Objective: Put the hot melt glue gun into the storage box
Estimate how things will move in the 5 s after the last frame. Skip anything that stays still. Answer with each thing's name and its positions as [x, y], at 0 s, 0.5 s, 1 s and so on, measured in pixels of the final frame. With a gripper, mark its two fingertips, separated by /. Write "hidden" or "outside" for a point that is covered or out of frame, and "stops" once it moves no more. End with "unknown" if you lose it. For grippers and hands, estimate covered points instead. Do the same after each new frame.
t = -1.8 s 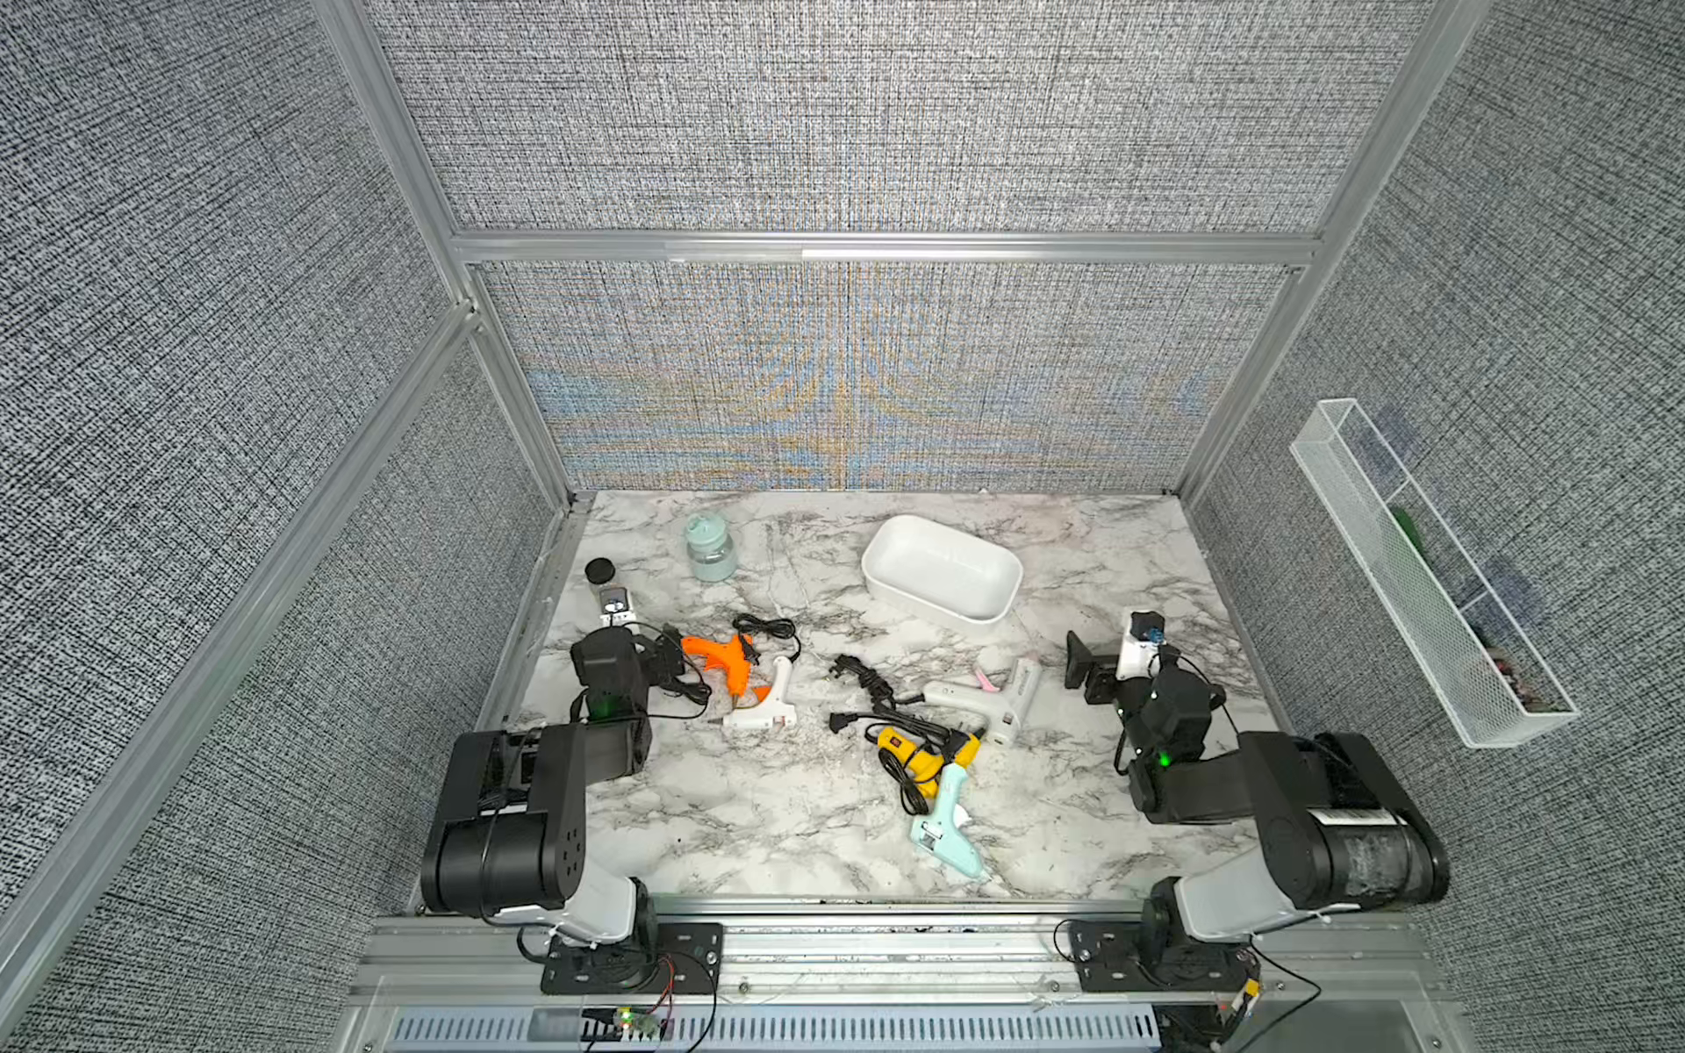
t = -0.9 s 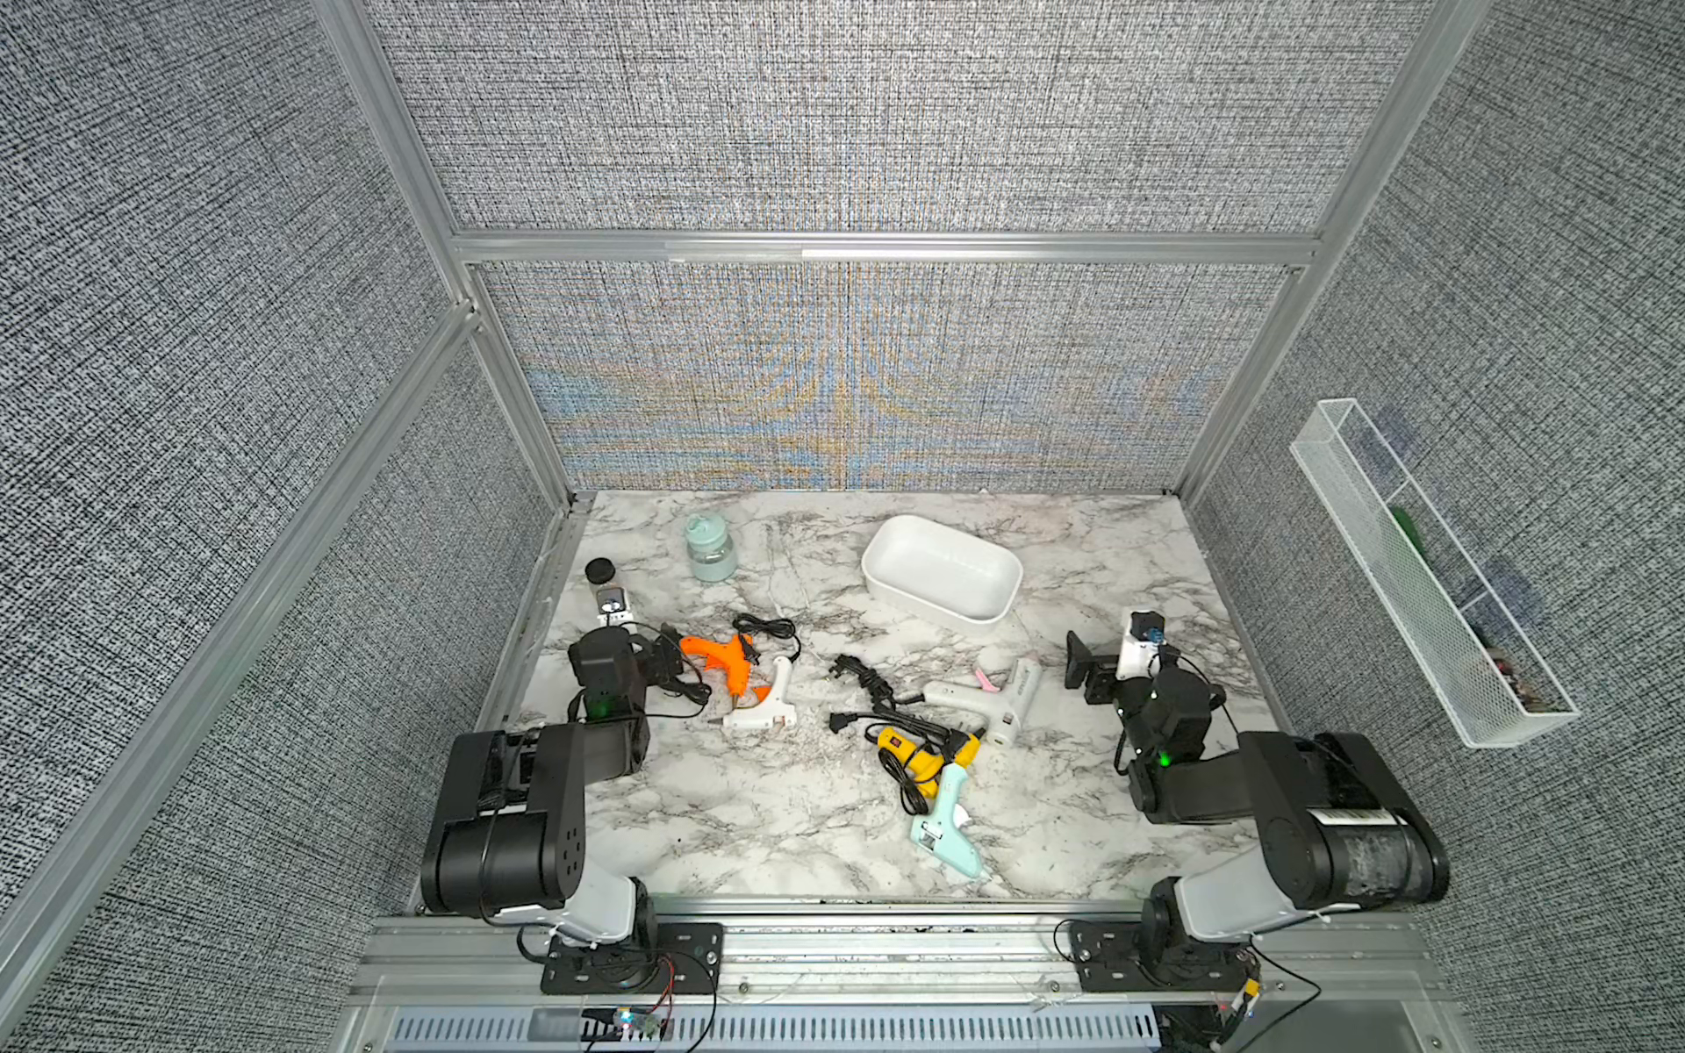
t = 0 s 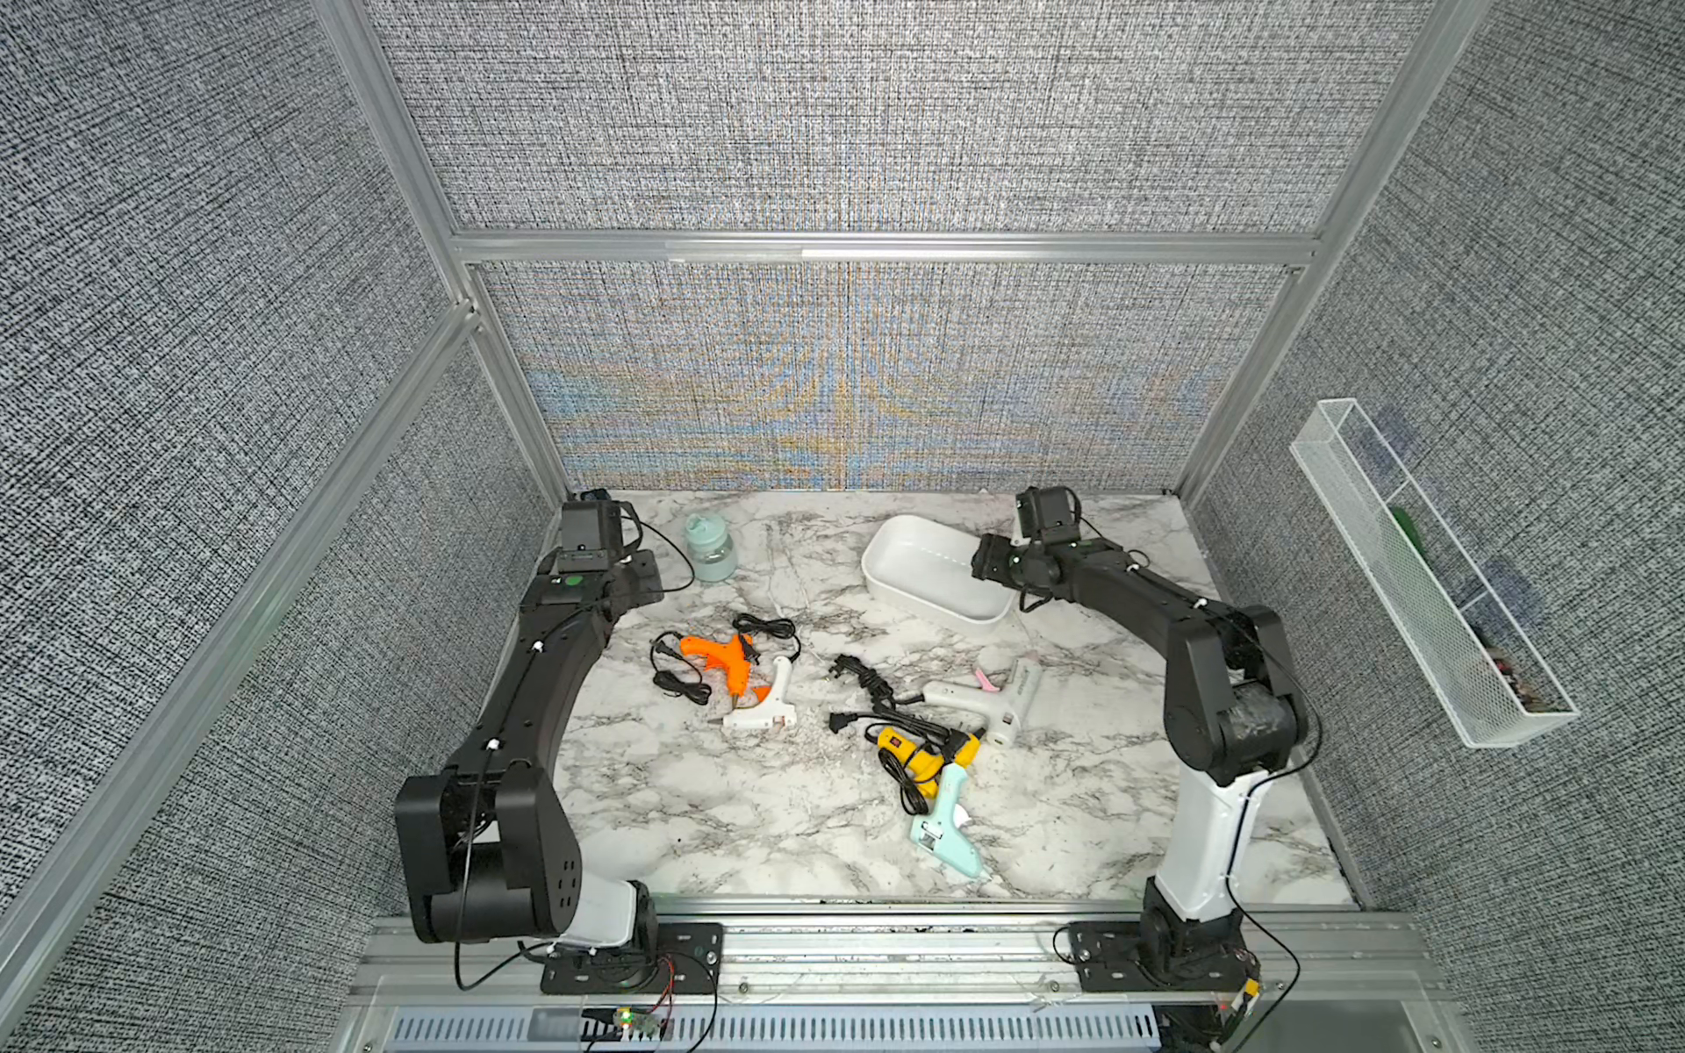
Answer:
white storage box: [943, 571] [956, 574] [956, 574] [938, 560] [900, 574] [883, 591] stops
robot's left gripper: [616, 581]/[647, 573] [618, 590]/[649, 582] [618, 594]/[649, 587] [617, 590]/[646, 583] [616, 591]/[646, 585] [625, 611]/[665, 601] [692, 671]/[720, 661] [715, 670]/[753, 663] [716, 688]/[747, 685] [727, 681]/[742, 680] [715, 597]/[737, 597]
robot's right gripper: [972, 560]/[1012, 572] [978, 564]/[1019, 583] [1003, 588]/[1044, 609] [1008, 597]/[1010, 598] [950, 572]/[954, 572] [940, 584]/[977, 583] [953, 536]/[997, 537] [957, 554]/[1000, 555] stops

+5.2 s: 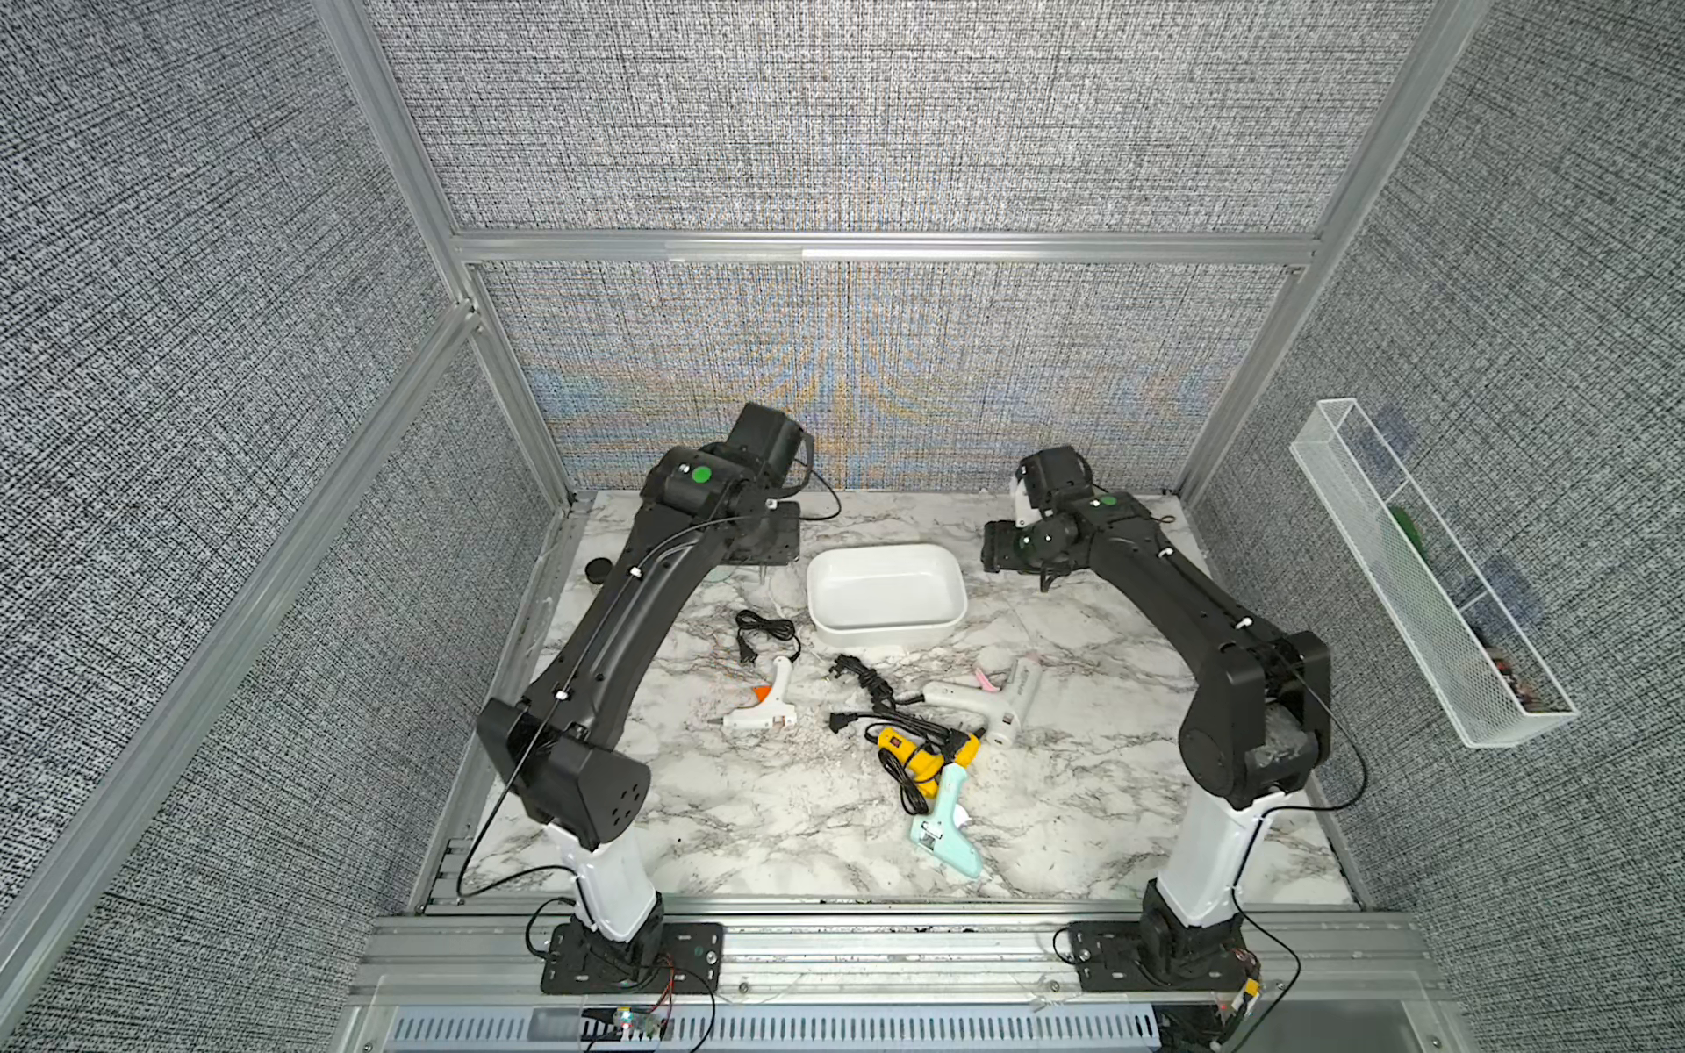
robot's left gripper: [754, 546]/[778, 546] [870, 508]/[892, 505] [931, 553]/[953, 552] [903, 587]/[923, 585] [915, 595]/[931, 588] [913, 606]/[960, 584] [860, 531]/[920, 530] [710, 658]/[766, 686] [764, 664]/[804, 680] [770, 668]/[790, 675] [751, 666]/[786, 677]
robot's right gripper: [984, 556]/[1029, 559] [1039, 563]/[1086, 570] [1044, 568]/[1091, 576] [1045, 575]/[1091, 584] [1043, 581]/[1089, 589] [1043, 582]/[1089, 590] [1038, 565]/[1084, 573] [1010, 571]/[1055, 577] stops

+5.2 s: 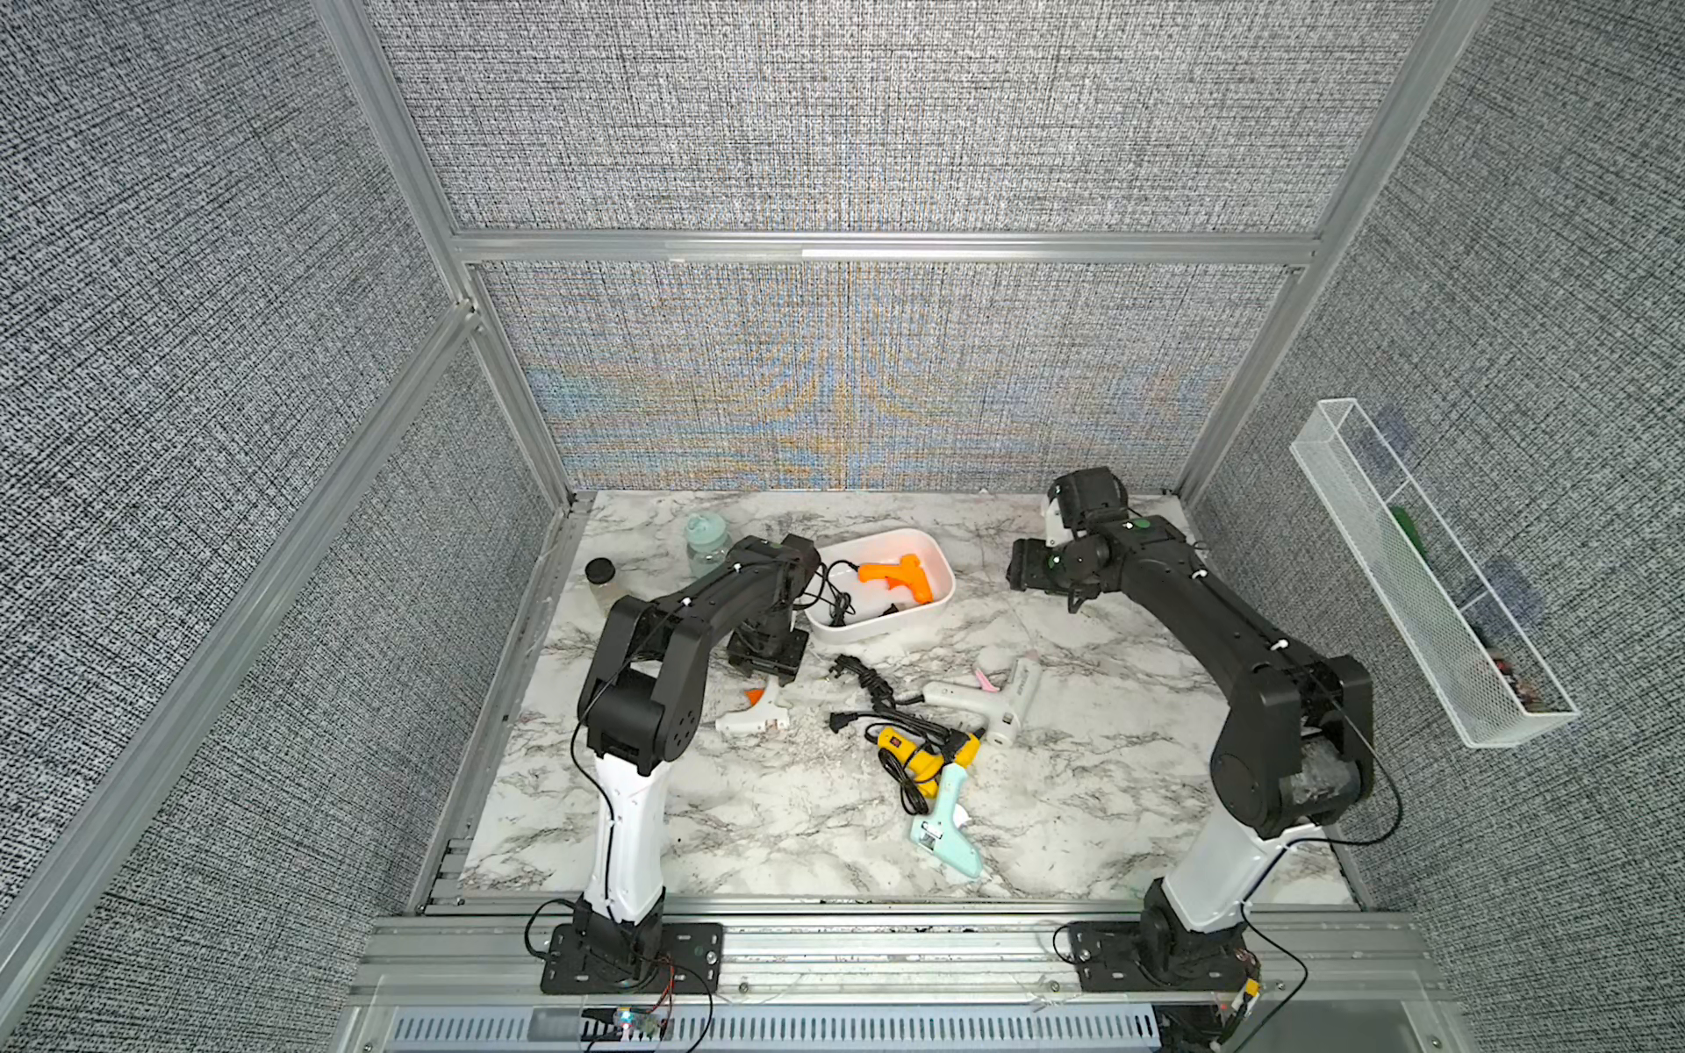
small white glue gun with orange trigger: [758, 708] [744, 681] [775, 605] [859, 559] [899, 554] [896, 577] [900, 574] [900, 567] stops
robot's left gripper: [751, 676]/[784, 684] [765, 676]/[778, 678] [777, 558]/[794, 556] [847, 527]/[859, 516] [862, 531]/[870, 516] [856, 555]/[861, 540] [870, 560]/[872, 545] [865, 571]/[864, 556] stops
robot's right gripper: [1009, 574]/[1054, 581] [1010, 573]/[1055, 579] [1014, 565]/[1059, 571] [1019, 568]/[1065, 574] [1031, 578]/[1077, 586] [1036, 582]/[1083, 589] [1046, 581]/[1093, 589] stops

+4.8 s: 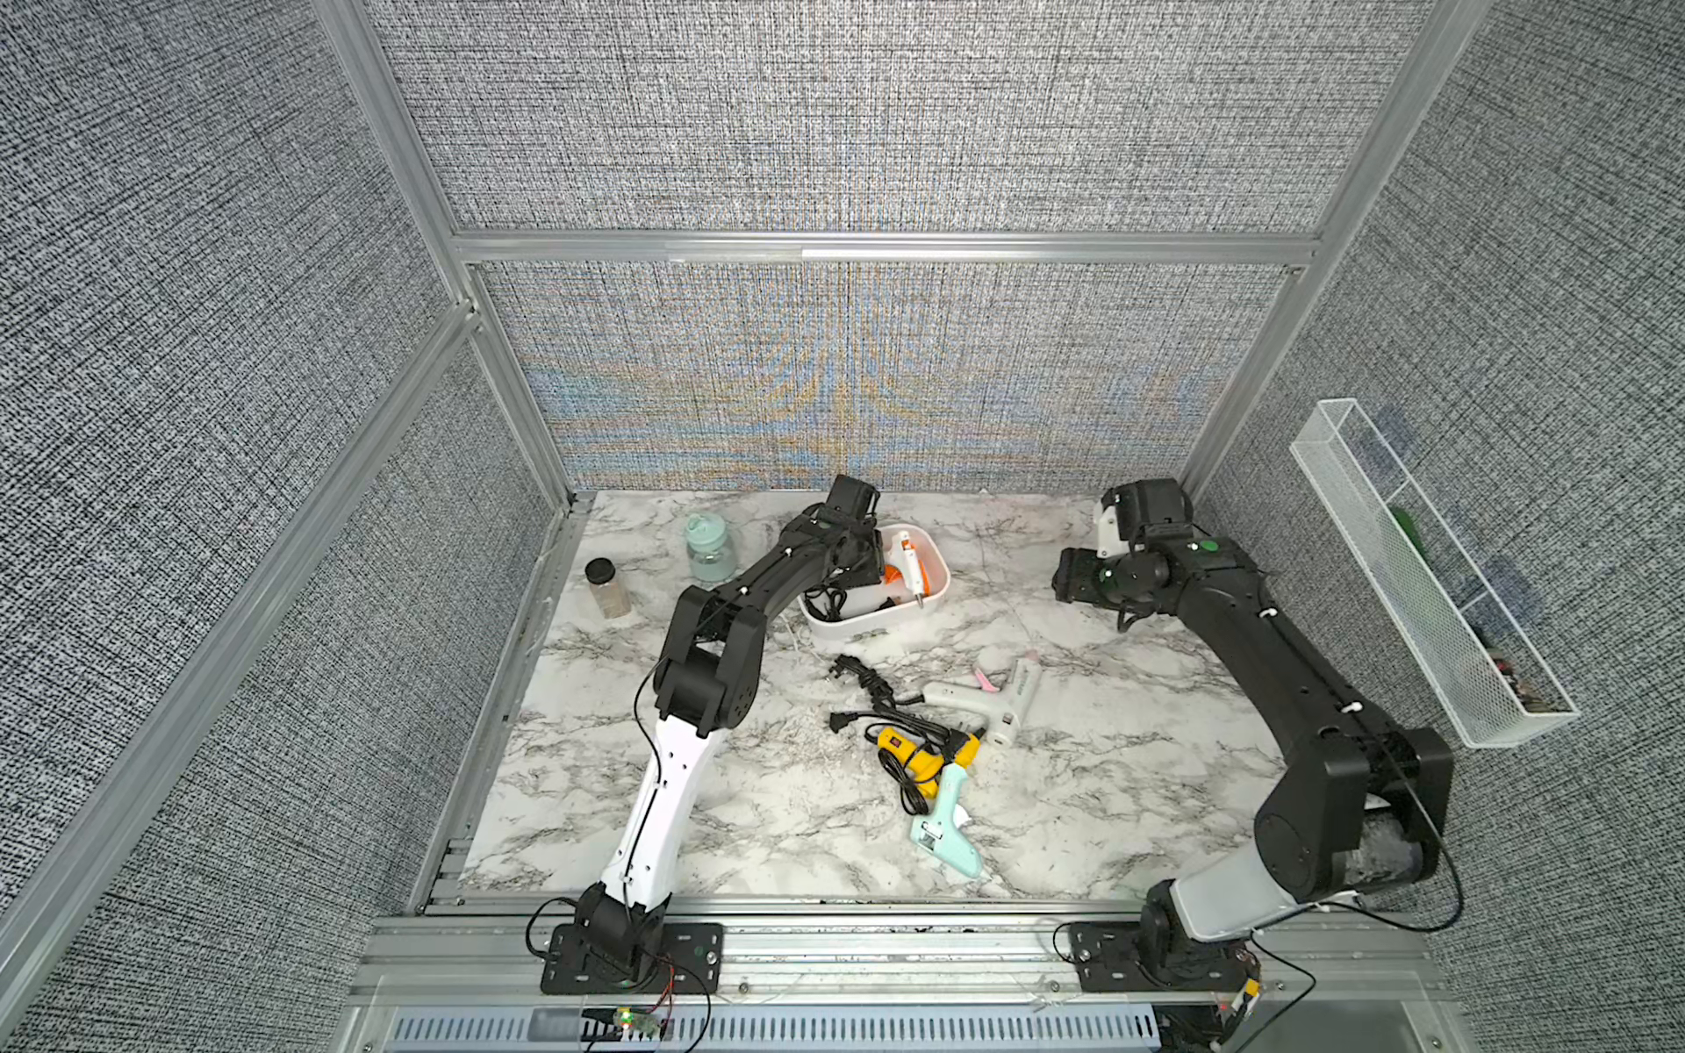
large white glue gun with pink trigger: [990, 700] [990, 700] [990, 700] [990, 700] [990, 700] [990, 700] [988, 700] [994, 645] [980, 524] [923, 498] [887, 521]
robot's left gripper: [879, 568]/[877, 553] [876, 569]/[873, 548] [875, 561]/[872, 539] [869, 553]/[866, 530] [883, 529]/[881, 490] [797, 575]/[817, 535] [740, 584]/[766, 546] [734, 589]/[761, 552] [732, 598]/[760, 562] [724, 603]/[753, 567] [720, 611]/[749, 574]
robot's right gripper: [1055, 582]/[1103, 590] [1056, 583]/[1104, 592] [1056, 582]/[1105, 590] [1057, 580]/[1106, 589] [1032, 591]/[1078, 601] [989, 666]/[1042, 691] [994, 678]/[1037, 697] [1016, 655]/[1040, 666] [998, 477]/[1026, 483] [925, 465]/[951, 460] [879, 481]/[903, 475]

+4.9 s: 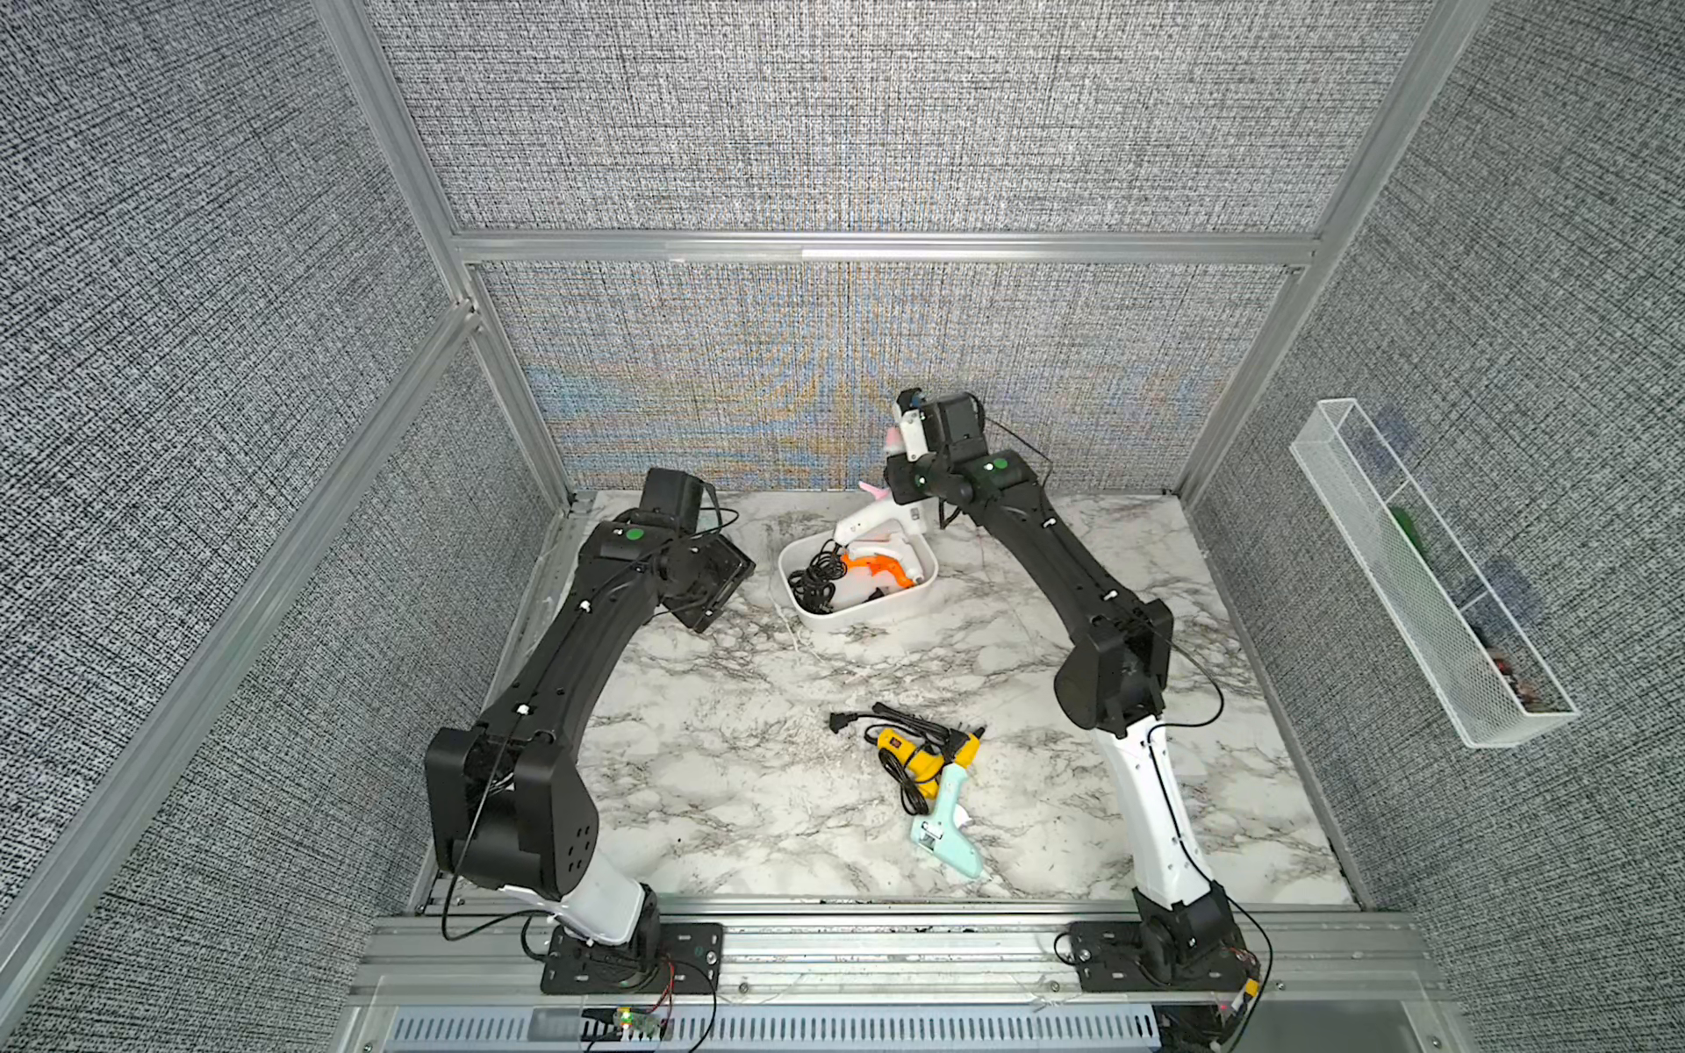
large white glue gun with pink trigger: [887, 511] [887, 561] [892, 559] [893, 562] [893, 561] [893, 561] [893, 561] [893, 561] [893, 561] [893, 561] hidden
mint glue gun: [945, 829] [945, 829] [945, 829] [945, 829] [945, 829] [945, 829] [945, 829] [945, 829] [945, 829] [946, 825] [929, 746]
robot's left gripper: [721, 610]/[749, 573] [720, 610]/[749, 574] [720, 606]/[749, 570] [720, 605]/[749, 569] [719, 605]/[748, 569] [753, 614]/[788, 585] [890, 776]/[938, 785] [913, 766]/[947, 791] [932, 755]/[965, 785] [946, 771]/[966, 785] [911, 680]/[934, 691]
robot's right gripper: [886, 474]/[911, 467] [880, 528]/[903, 521] [891, 532]/[915, 526] [890, 537]/[914, 533] [897, 529]/[928, 524] [916, 500]/[954, 494] [1021, 558]/[1063, 562] [1068, 580]/[1111, 589] stops

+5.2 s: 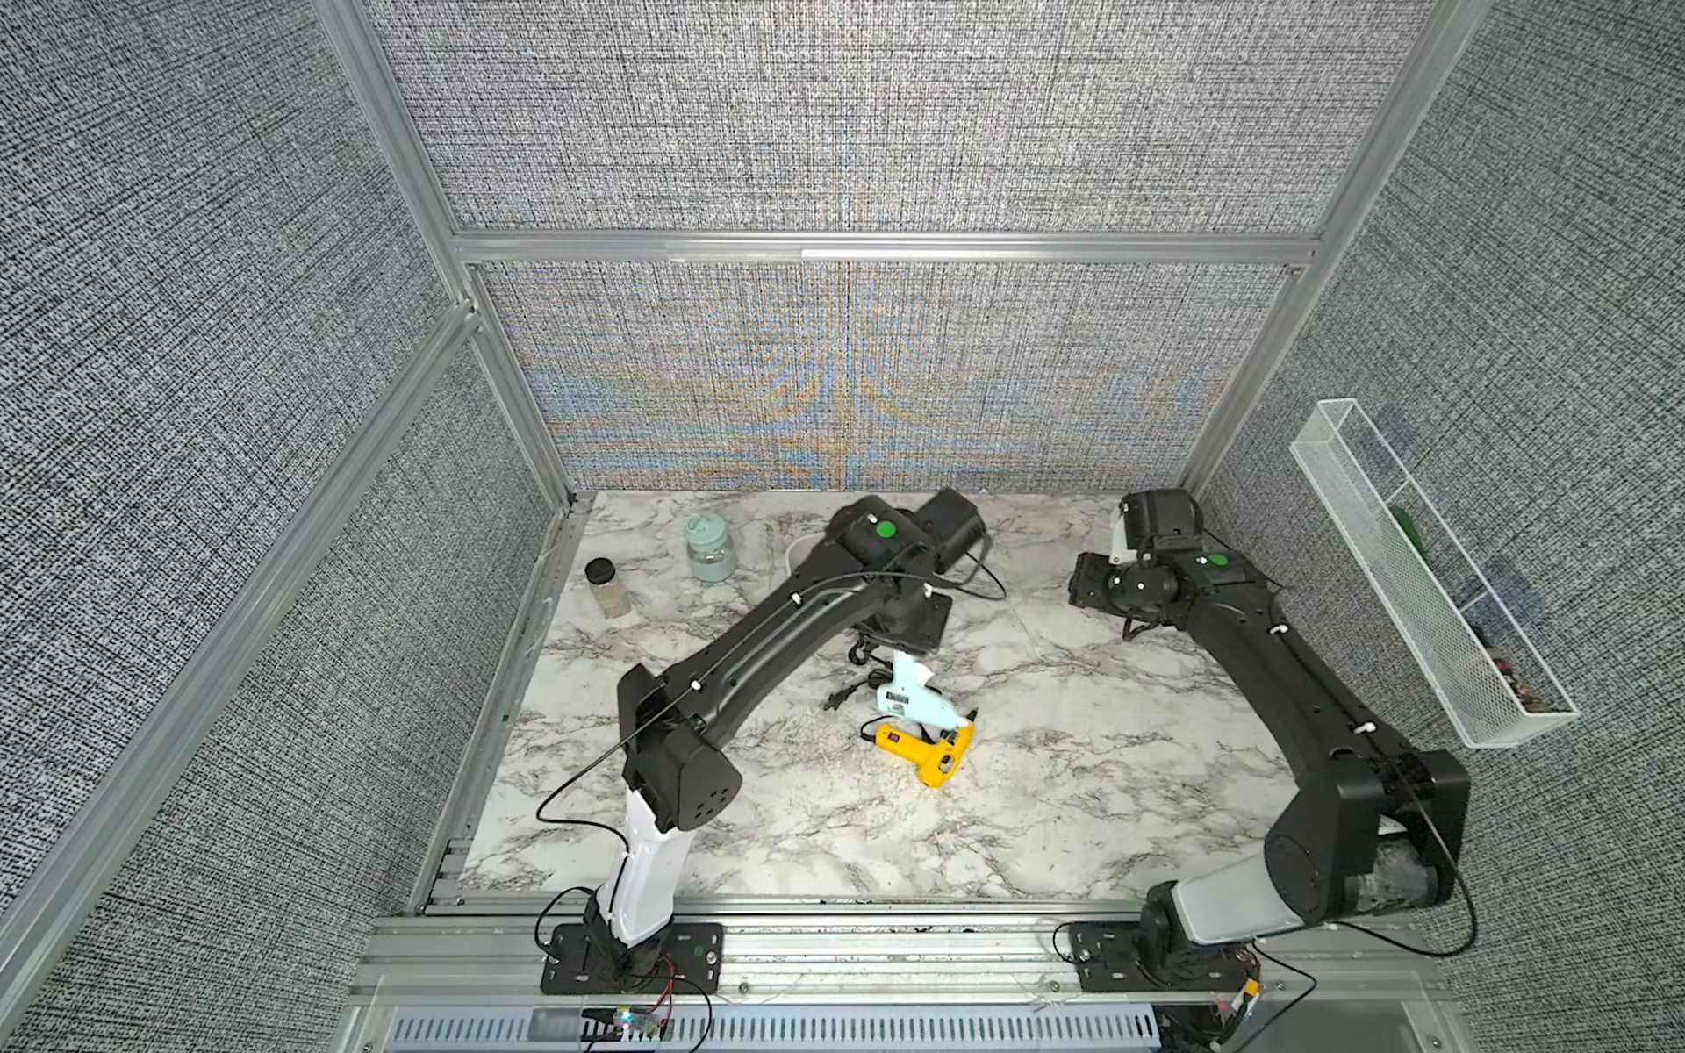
mint glue gun: [916, 695] [899, 529] [883, 507] [841, 520] [828, 547] [835, 558] stops
robot's left gripper: [891, 635]/[916, 642] [842, 501]/[858, 486] [839, 514]/[850, 495] [799, 523]/[810, 506] [789, 548]/[800, 532] [811, 566]/[823, 551] [834, 565]/[849, 544] [823, 558]/[845, 528] [809, 533]/[832, 502] [718, 508]/[748, 469] [676, 527]/[707, 487]
robot's right gripper: [1071, 585]/[1113, 595] [1062, 585]/[1104, 596] [1061, 586]/[1102, 597] [1059, 589]/[1099, 600] [1058, 590]/[1099, 601] [1058, 590]/[1099, 601] [1058, 590]/[1099, 600] [1060, 587]/[1101, 597] [996, 648]/[1041, 659] [912, 732]/[970, 753] [909, 723]/[971, 746]

